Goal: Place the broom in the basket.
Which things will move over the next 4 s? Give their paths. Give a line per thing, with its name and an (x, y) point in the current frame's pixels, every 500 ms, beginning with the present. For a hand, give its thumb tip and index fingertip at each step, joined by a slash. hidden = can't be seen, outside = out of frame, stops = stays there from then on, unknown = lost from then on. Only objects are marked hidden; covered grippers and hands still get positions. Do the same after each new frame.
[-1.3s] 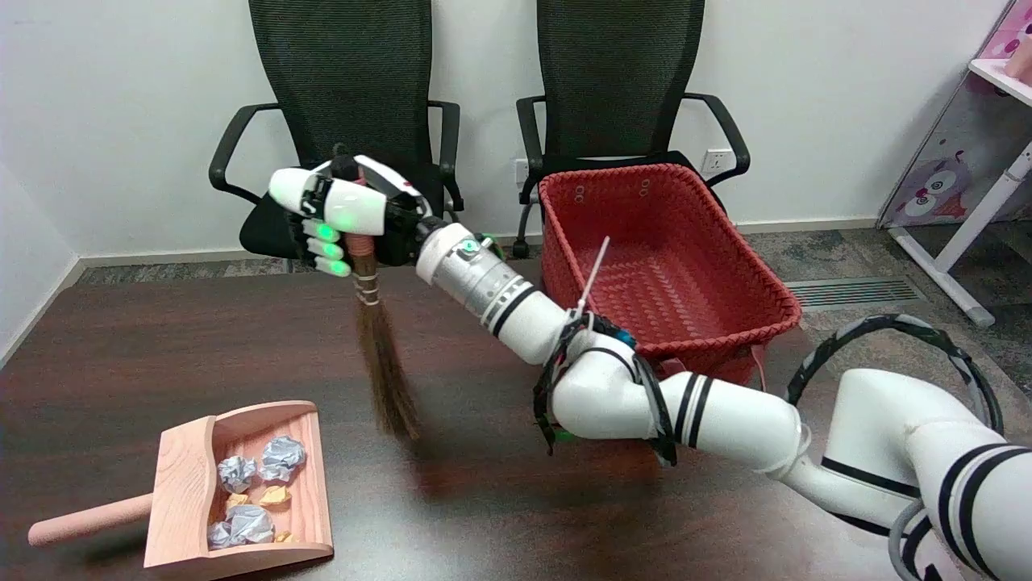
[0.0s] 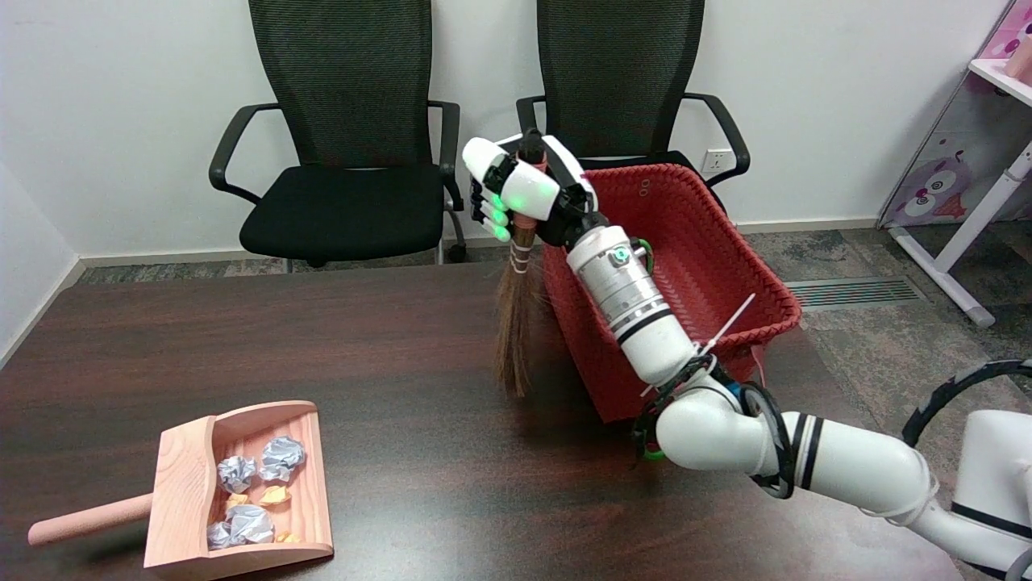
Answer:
brown straw hand broom: (521, 266) (524, 221) (566, 137) (618, 132) (648, 189) (626, 270) (614, 298) (609, 309) (608, 310)
white five-fingered robot hand: (471, 157)/(501, 203) (471, 102)/(504, 155) (511, 27)/(545, 54) (555, 37)/(592, 59) (576, 106)/(614, 145) (558, 197)/(598, 234) (549, 241)/(550, 262) (539, 246)/(502, 237) (563, 194)/(506, 141)

